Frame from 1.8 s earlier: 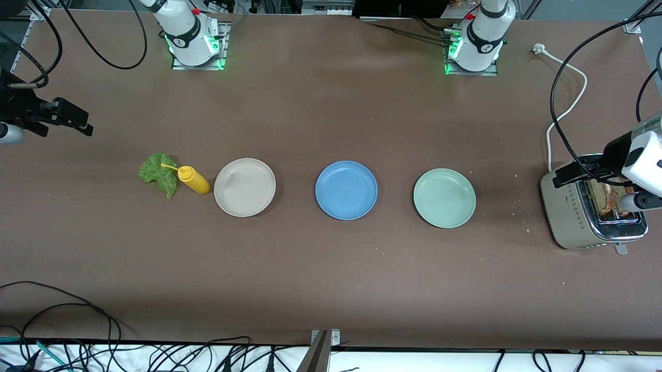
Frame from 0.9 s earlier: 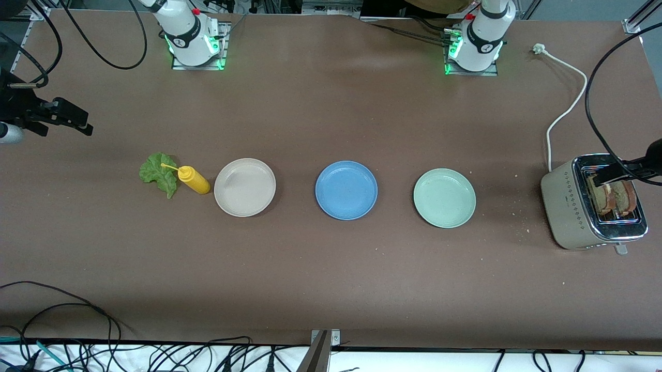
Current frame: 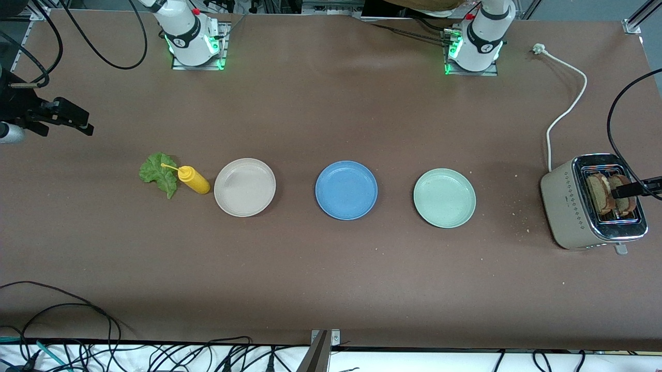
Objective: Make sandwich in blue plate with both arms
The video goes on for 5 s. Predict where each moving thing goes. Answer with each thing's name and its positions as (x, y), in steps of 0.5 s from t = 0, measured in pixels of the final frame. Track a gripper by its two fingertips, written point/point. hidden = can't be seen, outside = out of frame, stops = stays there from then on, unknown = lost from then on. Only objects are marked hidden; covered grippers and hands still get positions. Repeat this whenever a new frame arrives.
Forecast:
robot's left gripper: (614, 194)/(651, 188) (604, 196)/(641, 191) (596, 187)/(635, 185) (593, 185)/(632, 184) (593, 185)/(631, 183) (592, 185)/(630, 183) (593, 184)/(632, 183) (618, 189)/(657, 184) (599, 198)/(634, 194) (590, 196)/(621, 191) (594, 194)/(609, 192)

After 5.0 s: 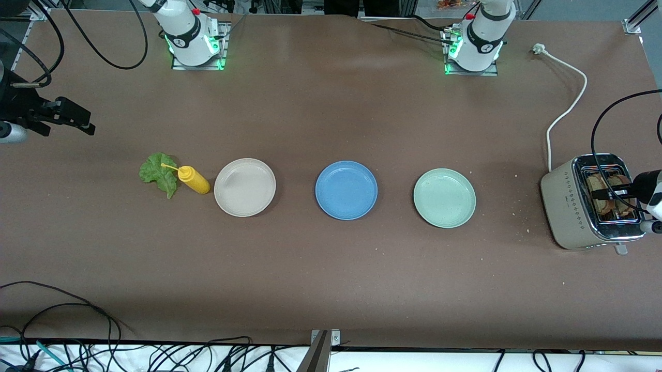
brown bread slice: (598, 194) (599, 194) (610, 189) (601, 180) (538, 185) (457, 194) (394, 197) (366, 195) (349, 192) (343, 192) (339, 192)
robot's left gripper: (593, 194)/(609, 192) (600, 193)/(604, 193) (618, 184)/(622, 183) (629, 167)/(632, 167) (540, 173)/(542, 172) (467, 189)/(469, 188) (402, 189)/(404, 188) (365, 185)/(366, 184) (352, 180)/(354, 180) (345, 180)/(346, 179) (344, 181)/(345, 181)

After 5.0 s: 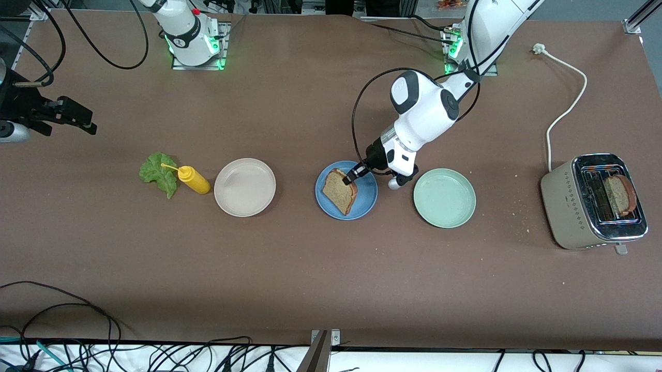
robot's left gripper: (344, 181)/(345, 180) (347, 184)/(348, 183) (349, 186)/(351, 185) (348, 190)/(359, 183) (351, 187)/(368, 181) (368, 182)/(391, 176) (424, 181)/(452, 173) (504, 195)/(538, 186) (585, 198)/(625, 192) (592, 196)/(631, 189) (572, 188)/(607, 182)
robot's right gripper: (51, 132)/(93, 131) (51, 132)/(93, 131) (52, 132)/(93, 131) (64, 132)/(104, 130) (70, 133)/(109, 131) (78, 139)/(116, 138) (87, 161)/(123, 160) (110, 180)/(142, 180) (135, 173)/(162, 171) (141, 175)/(164, 174) (148, 179)/(153, 178)

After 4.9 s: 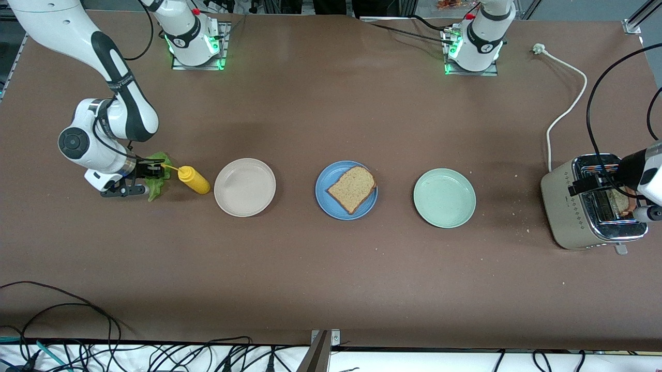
green lettuce leaf: (156, 175) (145, 179) (123, 171) (147, 165) (228, 170) (297, 180) (347, 189) (352, 194) stops
robot's right gripper: (148, 177)/(157, 177) (141, 183)/(144, 182) (100, 171)/(103, 171) (134, 167)/(137, 167) (214, 171)/(217, 171) (298, 183)/(301, 184) (341, 188)/(345, 191) (333, 180)/(352, 193) (288, 185)/(314, 198) (213, 182)/(246, 188) (135, 174)/(171, 171)

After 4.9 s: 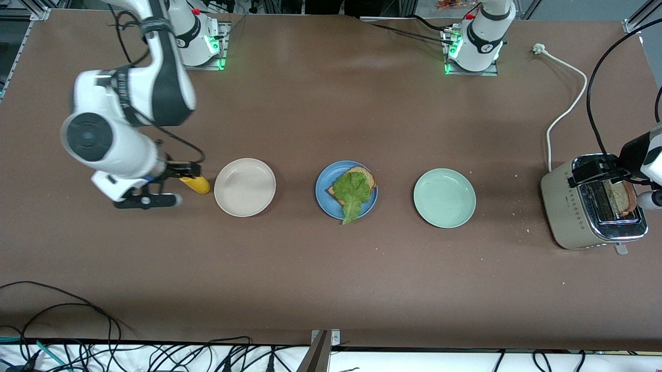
yellow mustard bottle: (192, 179) (192, 179) (192, 179) (192, 179) (192, 179) (192, 179) (192, 179) (192, 179) (191, 182) (188, 193) (207, 205)
robot's right gripper: (155, 176)/(191, 175) (102, 171)/(134, 161) (113, 183)/(134, 166) (132, 202)/(144, 179) (167, 205)/(171, 178) (186, 198)/(185, 170) (194, 194)/(192, 167) (201, 196)/(198, 169) (205, 187)/(204, 176) (198, 194)/(198, 190) (207, 204)/(207, 200)

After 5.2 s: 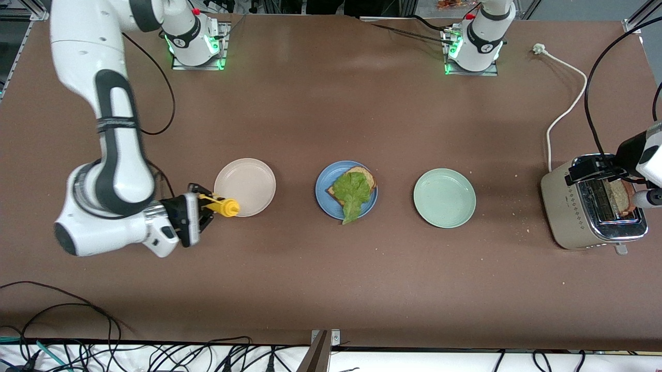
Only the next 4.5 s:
yellow mustard bottle: (224, 208) (262, 200) (274, 187) (284, 180) (281, 183) (262, 189) (231, 189) (206, 185) (199, 183) (192, 181)
robot's left gripper: (567, 180)/(605, 177) (567, 180)/(605, 177) (567, 180)/(604, 177) (566, 180)/(604, 177) (566, 178)/(604, 175) (588, 179)/(625, 173) (623, 187)/outside (631, 202)/outside (615, 206)/(644, 200) (613, 204)/(626, 201)
robot's right gripper: (221, 204)/(221, 200) (249, 198)/(249, 195) (269, 190)/(270, 186) (282, 183)/(282, 180) (277, 187)/(278, 183) (249, 191)/(250, 186) (215, 188)/(216, 184) (190, 183)/(189, 179) (194, 181)/(192, 177) (200, 183)/(198, 179)

